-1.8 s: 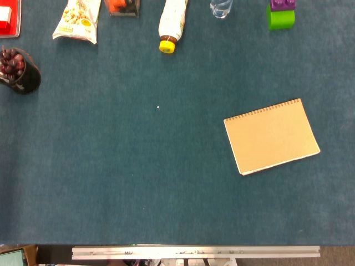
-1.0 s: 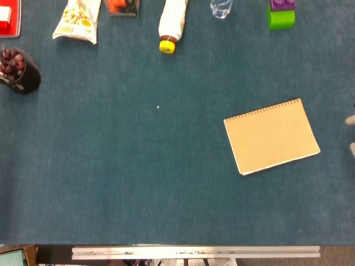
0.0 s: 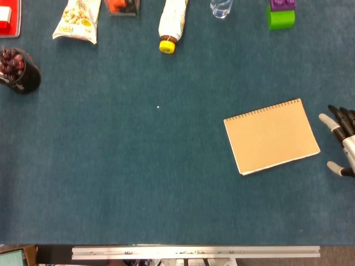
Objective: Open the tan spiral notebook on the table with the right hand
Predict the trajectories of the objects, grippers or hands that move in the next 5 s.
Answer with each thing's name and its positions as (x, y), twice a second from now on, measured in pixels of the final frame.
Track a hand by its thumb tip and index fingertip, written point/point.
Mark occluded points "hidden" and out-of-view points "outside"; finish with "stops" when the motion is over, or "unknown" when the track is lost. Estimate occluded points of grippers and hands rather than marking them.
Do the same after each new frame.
tan spiral notebook: (272, 136) (272, 136) (272, 136) (272, 136) (272, 136) (272, 134) (273, 133) (273, 133) (272, 132) (271, 129) (270, 126)
five-fingered robot right hand: (328, 163)/(319, 115) (319, 162)/(309, 116) (311, 161)/(300, 116) (306, 160)/(294, 116) (308, 157)/(297, 114) (311, 150)/(303, 104) (317, 148)/(308, 103) (317, 149)/(307, 104) (314, 147)/(304, 101) (313, 140)/(305, 94) (313, 131)/(307, 85)

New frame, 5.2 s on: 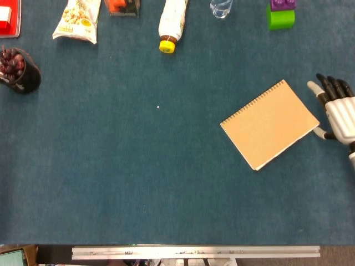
tan spiral notebook: (270, 125) (269, 123) (269, 120) (269, 117) stops
five-fingered robot right hand: (313, 129)/(308, 83) (315, 123)/(310, 76) (315, 115)/(312, 69) (317, 108)/(316, 61) (313, 107)/(313, 60) (296, 124)/(291, 75) (294, 124)/(284, 78) (286, 115)/(270, 79) (274, 110)/(250, 82) (262, 112)/(234, 90) (256, 119)/(228, 100)

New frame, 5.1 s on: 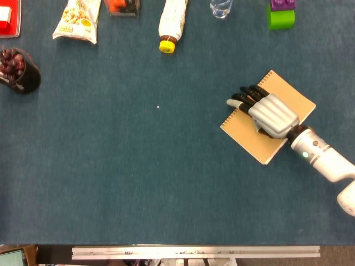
tan spiral notebook: (268, 116) (268, 117) (269, 125) (270, 128) (270, 128) (270, 128) (274, 130) (285, 132) (291, 132) (297, 132) (297, 132)
five-fingered robot right hand: (255, 120)/(227, 102) (255, 123)/(227, 105) (253, 134)/(224, 118) (253, 146)/(223, 133) (256, 145)/(225, 133) (257, 147)/(227, 135) (263, 152)/(232, 140) (275, 157)/(246, 148) (281, 161)/(252, 151) (286, 159)/(258, 149) (283, 156)/(254, 145)

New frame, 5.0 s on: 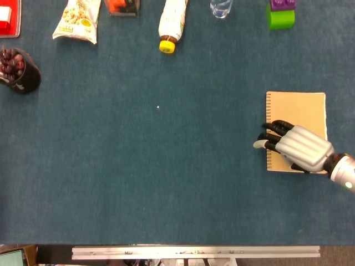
tan spiral notebook: (297, 132) (297, 132) (297, 132) (299, 133) (301, 133) (301, 133) (301, 133) (304, 133) (312, 133) stops
five-fingered robot right hand: (283, 156)/(254, 146) (288, 147)/(259, 135) (289, 144)/(262, 133) (293, 145)/(265, 133) (299, 147)/(272, 135) (289, 148)/(262, 137) (287, 146)/(260, 135) (293, 146)/(266, 134) (302, 146)/(275, 133) (300, 147)/(273, 126) (330, 144)/(294, 119)

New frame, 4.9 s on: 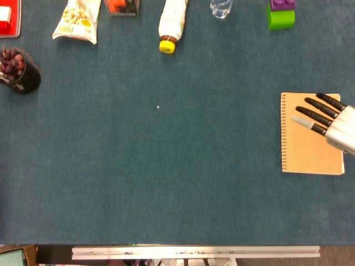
five-fingered robot right hand: (327, 142)/(292, 117) (344, 153)/(303, 126) (347, 154)/(307, 127) (349, 156)/(308, 129) (348, 158)/(308, 131) (347, 158)/(307, 130) (346, 157)/(307, 128) (343, 157)/(305, 127) (341, 156)/(304, 127) (339, 155)/(303, 125) (338, 154)/(301, 123)

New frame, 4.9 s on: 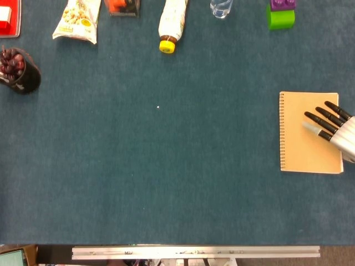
tan spiral notebook: (311, 132) (308, 130) (305, 128) (302, 126) (302, 125) (303, 127) (309, 131) (315, 136) (313, 136) (304, 133) (302, 130)
five-fingered robot right hand: (338, 154)/(302, 124) (336, 152)/(300, 122) (333, 150)/(298, 120) (331, 148)/(299, 120) (331, 147)/(305, 126) (331, 147)/(314, 131) (334, 149)/(321, 134) (333, 152)/(322, 139) (325, 148)/(314, 136) (314, 144)/(300, 130) (305, 143)/(279, 117)

